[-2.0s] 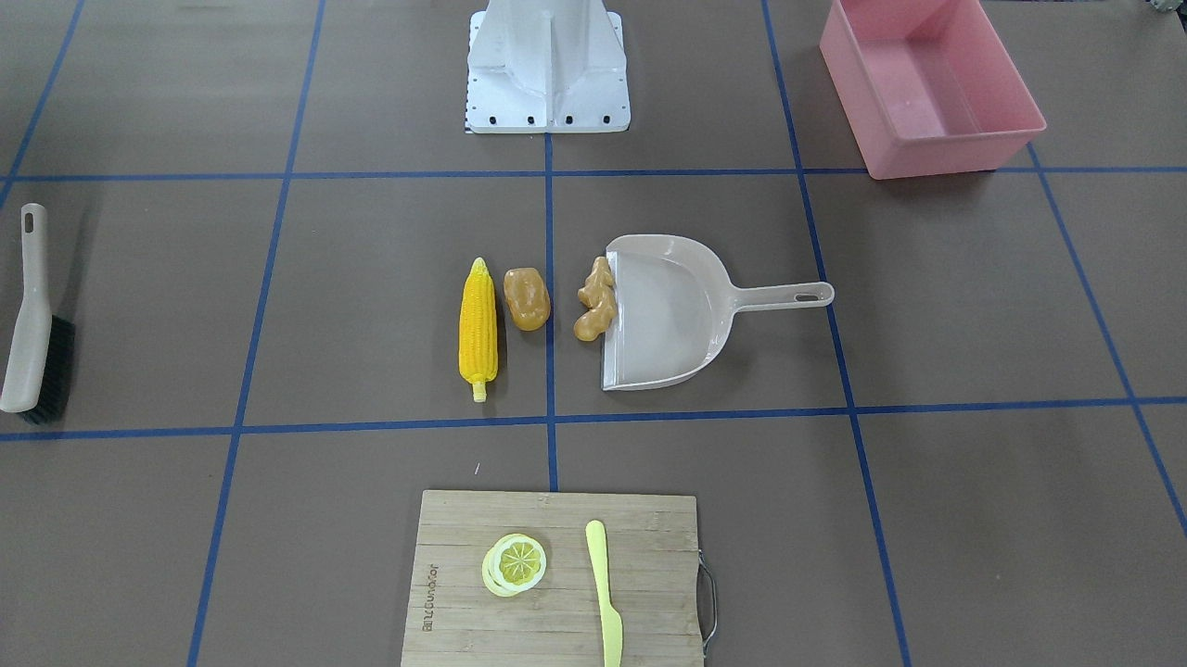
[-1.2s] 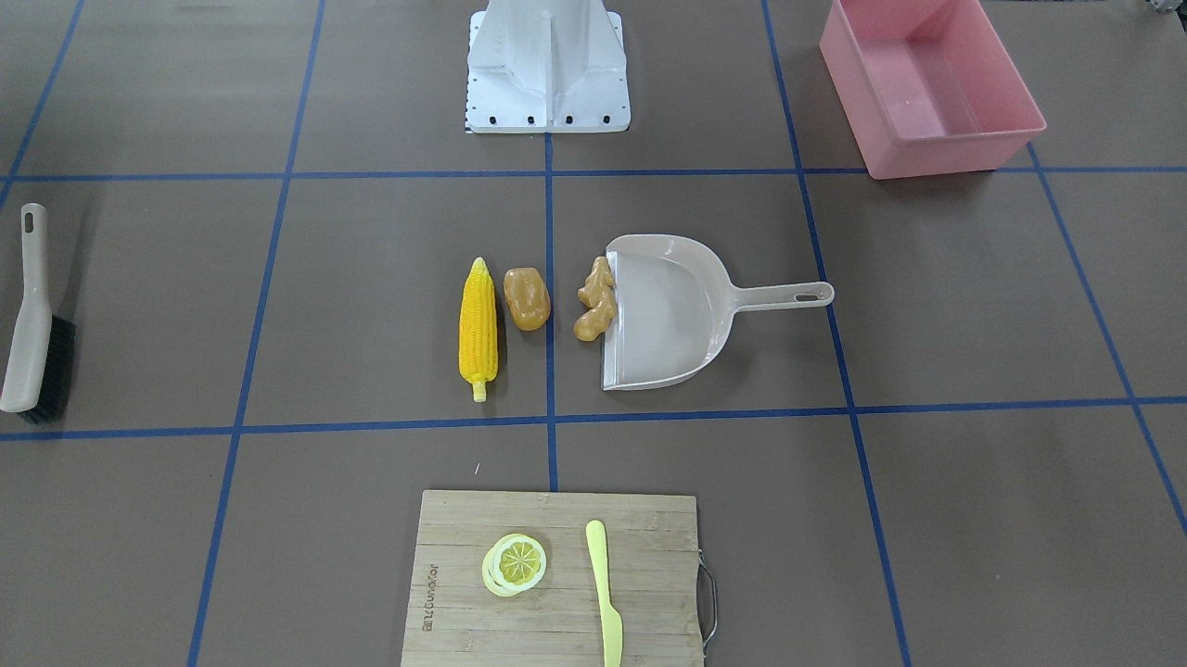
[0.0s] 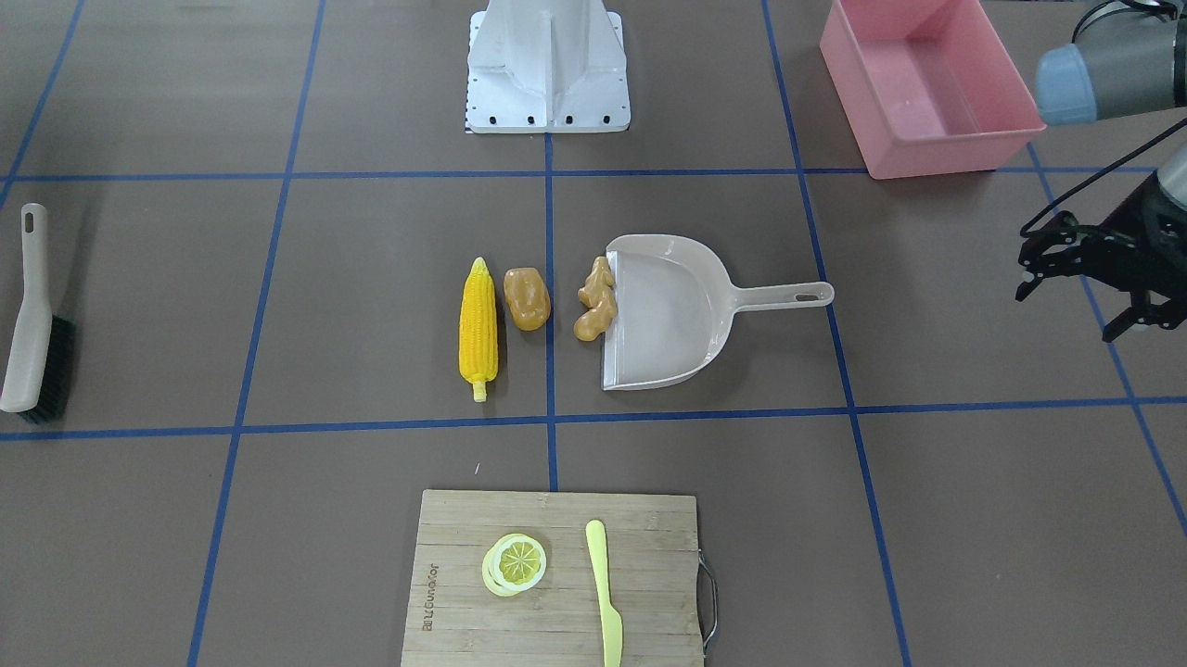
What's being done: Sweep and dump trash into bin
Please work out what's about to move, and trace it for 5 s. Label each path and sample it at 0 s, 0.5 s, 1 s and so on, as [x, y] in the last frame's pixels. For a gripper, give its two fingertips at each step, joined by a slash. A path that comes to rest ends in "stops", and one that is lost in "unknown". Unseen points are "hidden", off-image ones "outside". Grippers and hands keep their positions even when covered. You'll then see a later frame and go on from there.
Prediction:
white hand brush with black bristles: [35, 330] [35, 330] [35, 330] [35, 330] [35, 330] [38, 330] [59, 330] [81, 330] [142, 321] [256, 302] [370, 283]
robot's left gripper: [1101, 337]/[1020, 300] [882, 348]/[836, 294] [771, 318]/[746, 261] [768, 315]/[747, 259] [788, 311]/[770, 254] [792, 316]/[775, 260] [790, 323]/[774, 267] [786, 330]/[771, 275] stops
robot's right gripper: outside outside [12, 221]/outside [66, 241]/outside [84, 247]/[15, 262] [84, 245]/[25, 256] [65, 249]/[45, 253] [83, 233]/[62, 238] [146, 235]/[123, 240] [295, 219]/[274, 222] [394, 193]/[375, 194]

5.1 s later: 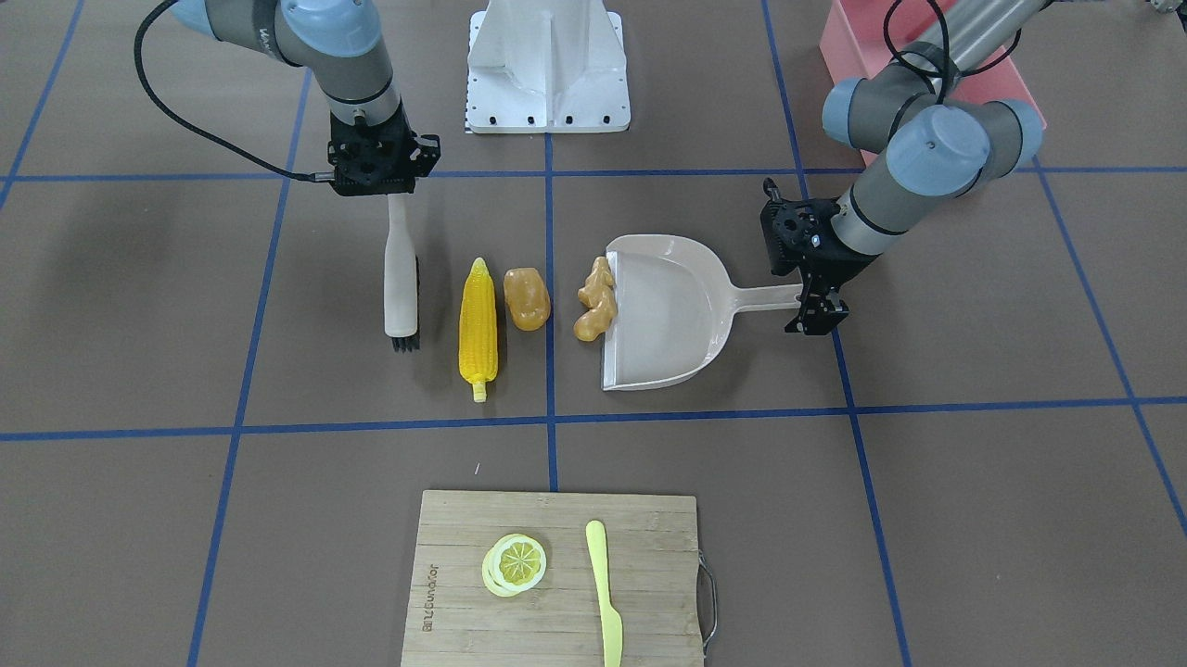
white hand brush with black bristles: [401, 278] [441, 288] [480, 297] [519, 300] [568, 294] [605, 286] [625, 275] [645, 263] [641, 258] [624, 256] [587, 265]
light grey dustpan: [679, 309] [679, 309] [679, 309] [681, 309] [689, 307] [698, 305] [707, 303] [717, 301] stops
yellow corn cob: [478, 328] [495, 331] [514, 334] [552, 334] [601, 328] [637, 323] [654, 321] [670, 319] [667, 319] [656, 320] [652, 318]
brown potato: [527, 298] [536, 297] [547, 296] [582, 295] [632, 289] [668, 285] [682, 283] [697, 282] stops
tan ginger root: [595, 300] [595, 300] [597, 300] [619, 294] [668, 284] [702, 276] [714, 272] [725, 268] stops
robot's right gripper: [410, 192]/[391, 193] [453, 201]/[435, 202] [487, 213]/[469, 215] [524, 220]/[507, 222] [575, 215]/[557, 217] [622, 204]/[605, 208] [651, 187]/[635, 191] [660, 179]/[643, 184] [662, 177]/[645, 183] [637, 175]/[620, 180] [601, 174]/[584, 178]

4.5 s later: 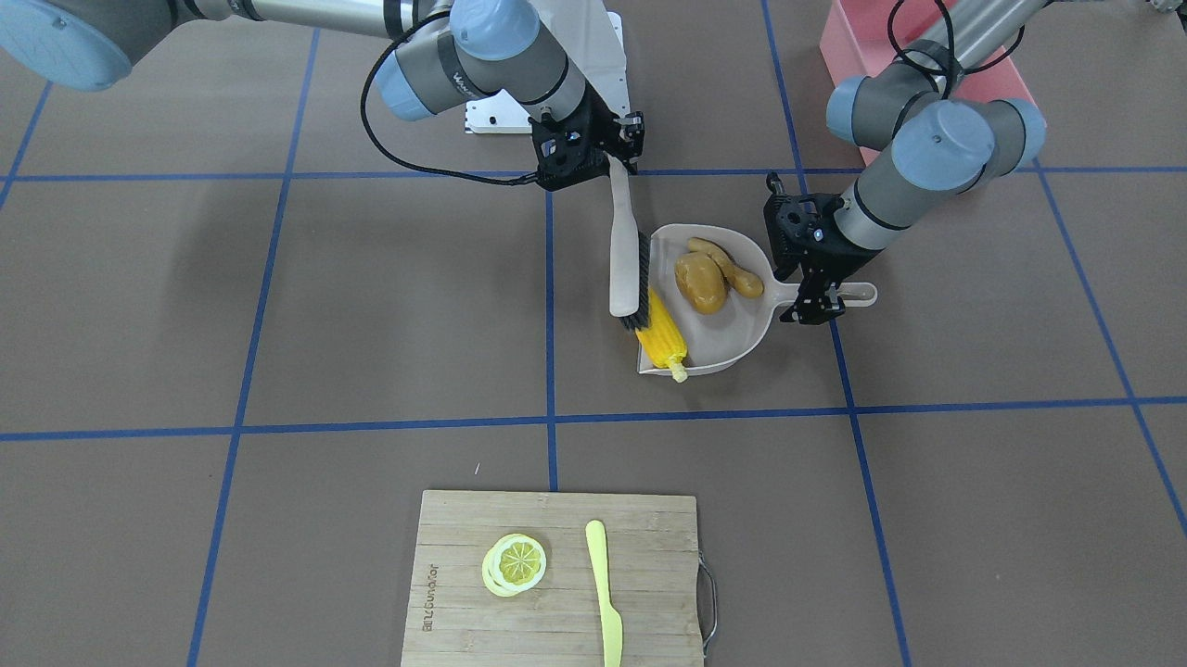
white hand brush with black bristles: [627, 256] [590, 264] [558, 274] [576, 293] [613, 293] [650, 293] [666, 289] [679, 285] [659, 286] [636, 290] [608, 296]
yellow corn cob: [657, 321] [653, 319] [649, 317] [648, 317] [667, 314] [686, 312] [696, 316] [705, 320] stops
robot's left gripper: [779, 319]/[773, 294] [794, 319]/[785, 283] [796, 316]/[788, 281] [799, 308]/[792, 280] [799, 301]/[795, 284] [797, 296]/[796, 290] stops
robot's right gripper: [640, 176]/[623, 181] [604, 173]/[588, 177] [562, 186]/[544, 189] [564, 208]/[547, 212] [603, 217]/[585, 221] [634, 209]/[617, 214] [667, 197]/[649, 203] [669, 199]/[652, 205] [661, 199]/[643, 205] [630, 201]/[613, 207] [604, 211]/[587, 216]

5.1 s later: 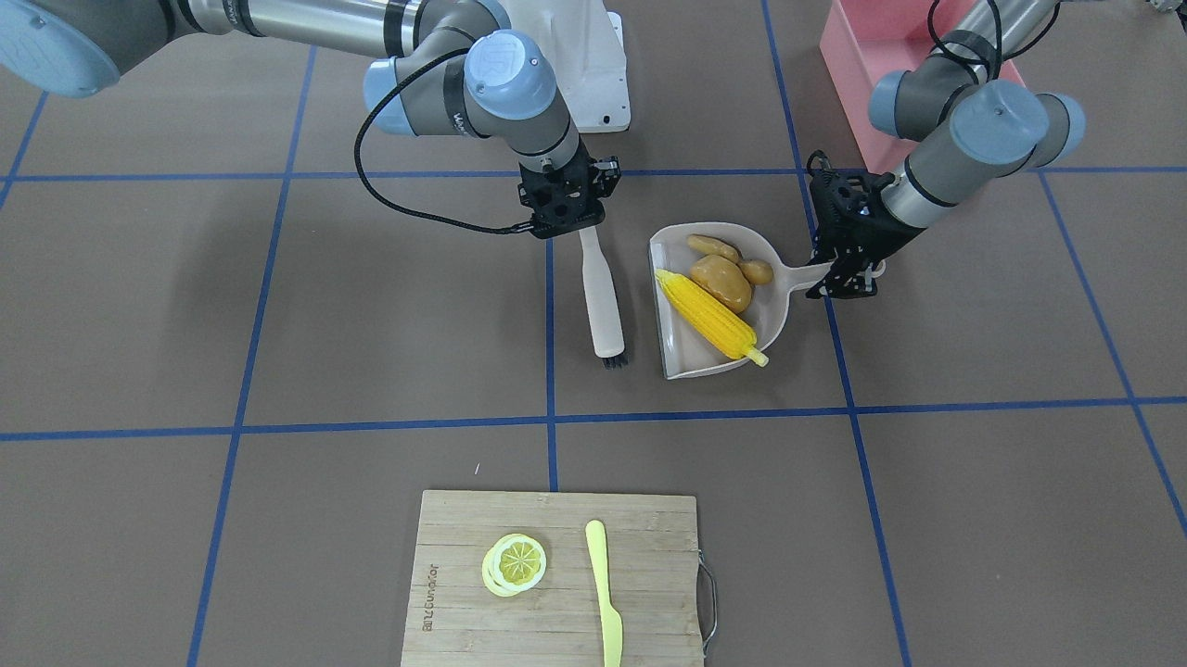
white hand brush with black bristles: [601, 298] [580, 293] [560, 288] [439, 291] [298, 295] [158, 300] [93, 321] [82, 329] [83, 333] [81, 335] [56, 310]
light grey dustpan: [729, 296] [730, 296] [731, 296] [772, 290] [821, 283] [871, 275] [926, 282] [969, 235] [1008, 172] [1043, 113] [1033, 89]
yellow corn cob: [710, 317] [715, 317] [721, 317] [770, 310] [827, 301] [884, 292] [947, 301] [991, 253] [1031, 189] [1065, 128] [1051, 103]
brown potato: [721, 283] [723, 283] [725, 282] [766, 272] [816, 261] [865, 250] [919, 259] [960, 214] [997, 154] [1031, 96] [1022, 71]
tan ginger root: [731, 258] [731, 257] [731, 256] [767, 246] [810, 235] [853, 224] [902, 231] [941, 187] [976, 128] [1008, 72] [1000, 47]
robot's left gripper: [803, 292]/[803, 291] [803, 292]/[803, 291] [805, 285]/[805, 284] [845, 264]/[845, 264] [896, 234]/[896, 233] [934, 227]/[933, 227] [978, 227]/[977, 227] [1039, 189]/[1039, 188] [1082, 120]/[1081, 120] [1071, 57]/[1070, 56] [1062, 17]/[1062, 17]
robot's right gripper: [598, 212]/[581, 217] [585, 215]/[568, 220] [564, 205]/[547, 209] [487, 193]/[469, 197] [333, 199]/[312, 204] [178, 204]/[155, 208] [113, 224]/[91, 225] [116, 249]/[94, 251] [124, 251]/[103, 252] [114, 242]/[93, 243] [89, 223]/[68, 223]

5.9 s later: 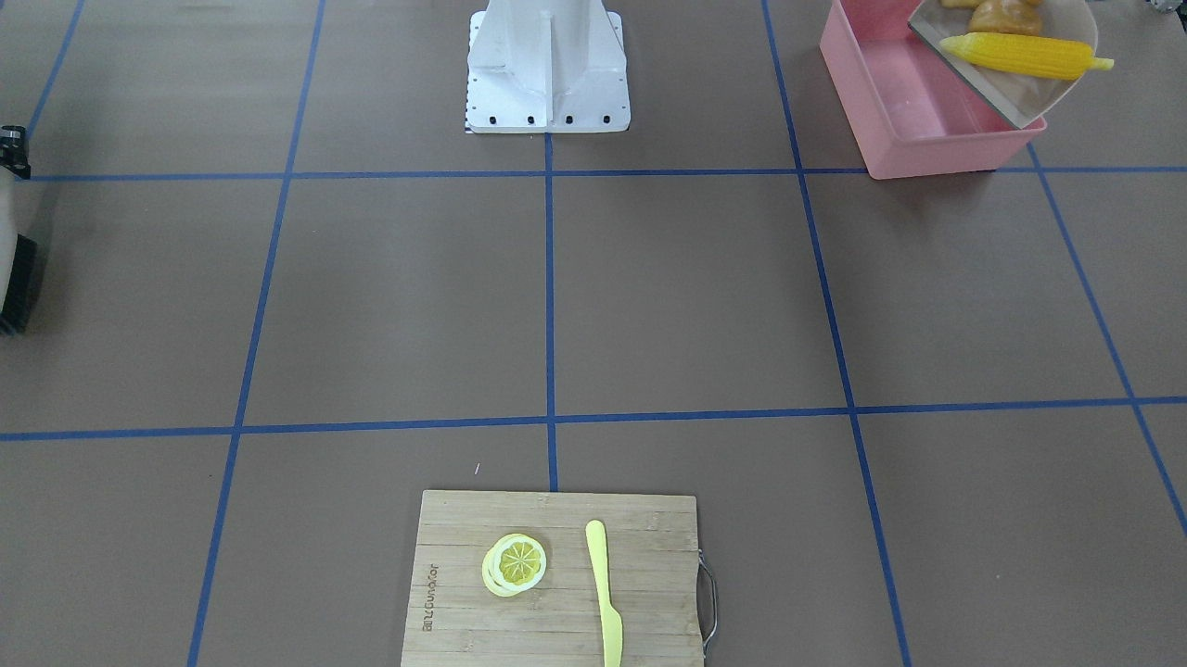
white hand brush with black bristles: [9, 263] [5, 255] [1, 246] stops
light grey dustpan: [1013, 43] [1010, 33] [1007, 24] [1011, 19] [1016, 15] [1021, 11] [1029, 8] [1036, 6] [1039, 7] [1034, 14] [1014, 34]
yellow corn cob: [1024, 56] [995, 83] [965, 110] [958, 123] [954, 134] stops
brown potato: [1005, 22] [997, 34] [988, 46] [964, 65] [936, 85] [912, 102] [905, 103] stops
tan ginger root: [985, 0] [980, 9] [975, 19] [975, 22] [977, 24] [980, 26] [989, 23] [983, 26] [929, 50] [894, 65] [894, 65]
robot's right gripper: [35, 174]/[15, 175] [17, 162]/outside [8, 159]/outside [10, 160]/outside [24, 160]/outside [28, 161]/outside [17, 196]/outside outside outside outside outside

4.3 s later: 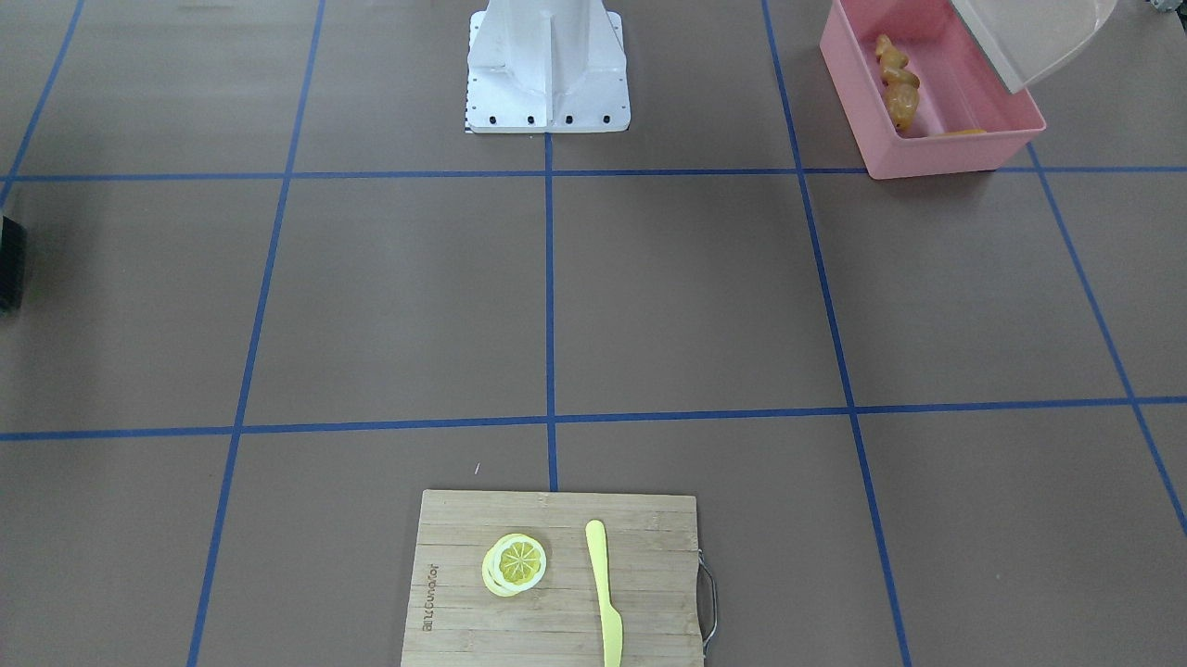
light grey dustpan: [1041, 7] [1021, 27] [996, 49] [924, 90] [852, 131] [784, 173] [737, 220] [711, 240] [685, 259] [675, 270] [675, 275]
robot's left gripper: outside outside outside [1004, 60]/[1004, 59] [919, 107]/[919, 107] [861, 157]/[861, 157] [811, 209]/[811, 208] [781, 240]/[781, 240] [756, 261]/[755, 261] [743, 267]/[740, 256] [788, 281]/[771, 226]

